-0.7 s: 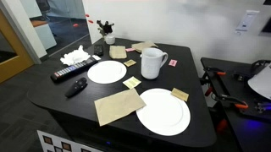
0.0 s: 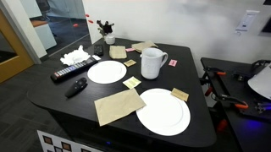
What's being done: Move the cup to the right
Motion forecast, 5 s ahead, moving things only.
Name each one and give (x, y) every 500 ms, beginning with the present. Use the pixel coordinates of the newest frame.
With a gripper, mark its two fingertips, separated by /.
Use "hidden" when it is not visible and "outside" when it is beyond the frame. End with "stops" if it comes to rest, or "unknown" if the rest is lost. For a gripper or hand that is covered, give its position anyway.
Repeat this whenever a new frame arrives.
gripper: outside outside (179, 2)/(182, 6) (165, 20)/(165, 26) (158, 33)/(158, 41) (157, 40)/(157, 49) (156, 46)/(156, 55) (155, 48)/(155, 57) (155, 48)/(155, 57) (155, 53)/(155, 60) (155, 58)/(155, 59)

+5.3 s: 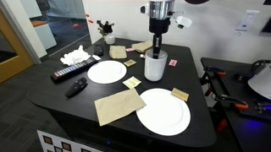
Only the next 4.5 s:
white ceramic mug: (155, 65) (163, 65) (170, 65) (175, 66) (181, 67) stops
gripper: (155, 58)/(155, 59) (161, 57)/(161, 58) (169, 57)/(169, 58) (176, 58)/(176, 59) (180, 58)/(180, 61) (180, 53)/(181, 61) (185, 42)/(187, 51) (185, 24)/(187, 31) (179, 5)/(179, 10) (177, 1)/(176, 5)

